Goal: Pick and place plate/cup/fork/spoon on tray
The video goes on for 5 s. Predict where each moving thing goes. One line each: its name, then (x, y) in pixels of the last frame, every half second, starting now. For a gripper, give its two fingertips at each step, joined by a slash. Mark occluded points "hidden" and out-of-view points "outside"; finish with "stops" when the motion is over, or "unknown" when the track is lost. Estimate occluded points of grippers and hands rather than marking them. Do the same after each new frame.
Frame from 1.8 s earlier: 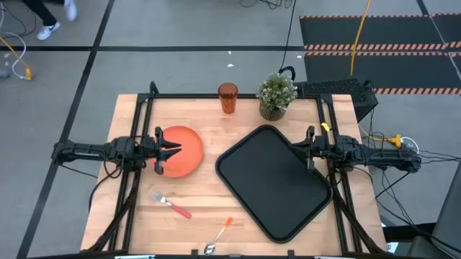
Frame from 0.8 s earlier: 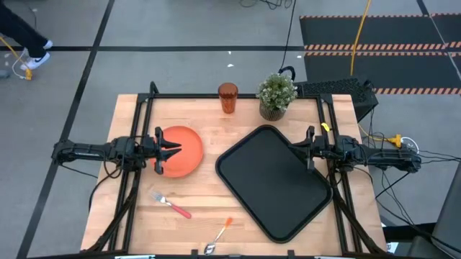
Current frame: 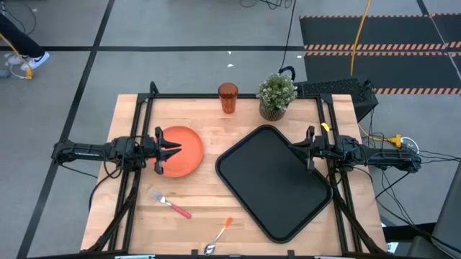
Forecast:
orange plate: (177, 152) (177, 152) (177, 152) (177, 152) (177, 152) (177, 152) (177, 152) (177, 152) (177, 152) (177, 152) (200, 142)
robot's left gripper: (182, 146)/(182, 150) (182, 146)/(182, 150) (182, 146)/(182, 150) (182, 146)/(182, 150) (176, 139)/(175, 142) (177, 136)/(177, 139) (185, 135)/(186, 139) (188, 172)/(188, 176) (185, 170)/(186, 177) (187, 164)/(190, 173) (196, 164)/(196, 164)
robot's right gripper: (288, 146)/(288, 146) (288, 146)/(288, 146) (288, 146)/(288, 146) (288, 145)/(288, 145) (297, 137)/(297, 137) (303, 126)/(303, 126) (315, 119)/(316, 116) (301, 117)/(305, 112) (301, 117)/(305, 111) (300, 117)/(305, 112) (304, 113)/(308, 109)

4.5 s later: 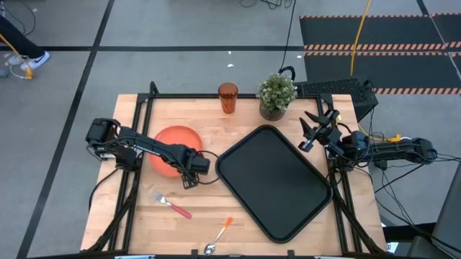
orange plate: (177, 152) (200, 142) (230, 141) (260, 151) (273, 165) (271, 172) (270, 170) (270, 170) (270, 170) (264, 166) (255, 170)
black tray: (274, 183) (274, 183) (274, 183) (274, 183) (274, 183) (274, 183) (274, 183) (274, 183) (274, 183) (268, 179) (260, 182)
robot's left gripper: (187, 164)/(190, 173) (196, 164)/(196, 164) (229, 161)/(229, 161) (256, 172)/(256, 172) (256, 186)/(256, 186) (255, 188)/(254, 190) (248, 178)/(246, 181) (233, 144)/(232, 147) (235, 147)/(235, 150) (229, 147)/(229, 150) (218, 151)/(219, 154)
robot's right gripper: (300, 117)/(305, 112) (304, 113)/(308, 109) (309, 110)/(314, 105) (308, 110)/(312, 106) (323, 100)/(328, 100) stops

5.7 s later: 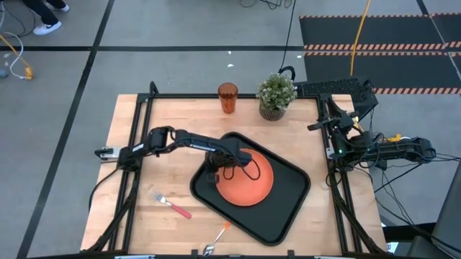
orange plate: (244, 177) (244, 177) (244, 177) (243, 177) (240, 177) (231, 171) (230, 165) stops
black tray: (250, 189) (250, 189) (250, 189) (249, 189) (247, 188) (238, 180) (237, 172) stops
robot's left gripper: (204, 162)/(204, 166) (237, 138)/(236, 141) (241, 133)/(239, 136) (240, 132)/(237, 139) (230, 134)/(229, 137) (215, 127)/(215, 130) (204, 127)/(204, 128) (200, 135)/(200, 135) (199, 130)/(199, 131) (206, 123)/(206, 125) (217, 125)/(217, 133)

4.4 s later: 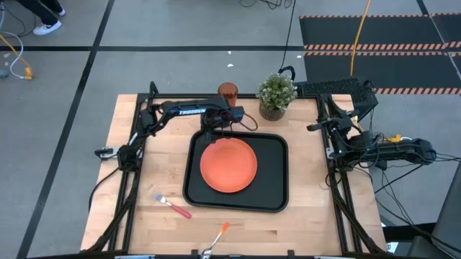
robot's left gripper: (202, 125)/(202, 127) (218, 125)/(218, 133) (212, 129)/(212, 136) (206, 134)/(207, 136) (207, 131)/(207, 134) (209, 132)/(209, 135) (209, 132)/(209, 136) (211, 126)/(211, 135) (247, 101)/(251, 112) (239, 109)/(243, 120) (203, 104)/(207, 115)
robot's right gripper: (321, 99)/(327, 97) (321, 100)/(327, 98) (320, 100)/(326, 98) (320, 100)/(326, 98) (320, 100)/(326, 98) (320, 100)/(326, 98) (319, 100)/(325, 98) (319, 100)/(325, 98) (298, 110)/(304, 105) (284, 124)/(289, 116) (254, 143)/(257, 134)

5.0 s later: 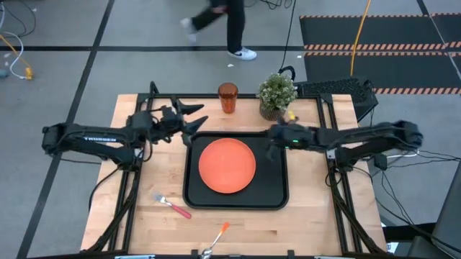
orange plate: (227, 165) (227, 165) (228, 166) (235, 173) stops
robot's left gripper: (203, 104)/(207, 115) (191, 116)/(194, 128) (183, 125)/(183, 138) (183, 128)/(184, 141) (183, 128)/(184, 140) (183, 126)/(185, 139) (179, 127)/(181, 139) (176, 121)/(180, 131) (197, 118)/(202, 127) (215, 95)/(216, 105) (229, 88)/(227, 98)
robot's right gripper: (254, 143)/(257, 134) (246, 158)/(251, 150) (253, 168)/(257, 160) (256, 170)/(261, 161) (243, 135)/(248, 126) (227, 111)/(230, 101) (227, 104)/(230, 95) (227, 113)/(231, 104) (255, 137)/(259, 128) (276, 123)/(281, 113) (280, 127)/(285, 118)

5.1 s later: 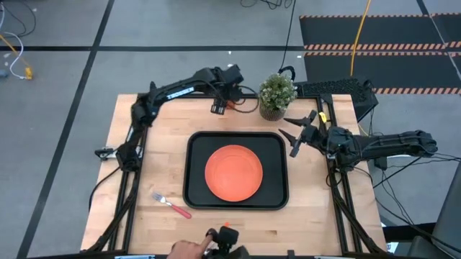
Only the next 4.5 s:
translucent amber cup: (229, 94) hidden hidden (214, 127) (204, 143) stops
robot's left gripper: (226, 91)/(223, 100) (216, 95)/(216, 97) (209, 106)/(209, 106) (209, 133)/(209, 133) (200, 148)/(200, 148) (197, 149)/(197, 150) (199, 148)/(199, 150) (198, 148)/(198, 150) (199, 148)/(199, 149) (201, 147)/(201, 147)
robot's right gripper: (279, 128)/(284, 119) (281, 125)/(286, 117) (286, 120)/(293, 111) stops

